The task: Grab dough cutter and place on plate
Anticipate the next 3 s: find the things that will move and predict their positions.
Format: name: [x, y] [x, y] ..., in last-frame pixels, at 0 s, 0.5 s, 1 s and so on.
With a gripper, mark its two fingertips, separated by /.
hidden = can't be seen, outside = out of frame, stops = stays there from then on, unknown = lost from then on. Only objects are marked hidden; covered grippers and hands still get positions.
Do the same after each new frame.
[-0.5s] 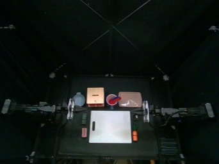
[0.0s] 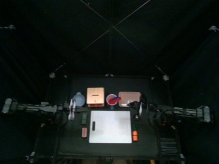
blue-handled dough cutter with red wheel: [113, 100] [113, 100] [113, 100] [113, 100] [115, 99] [122, 99] [128, 98]
right gripper: [127, 105]/[127, 104] [123, 102]/[124, 99] [119, 99]/[122, 95] [116, 99]/[118, 96] [118, 99]/[119, 97] [125, 99]/[126, 97] [132, 99]/[133, 97]

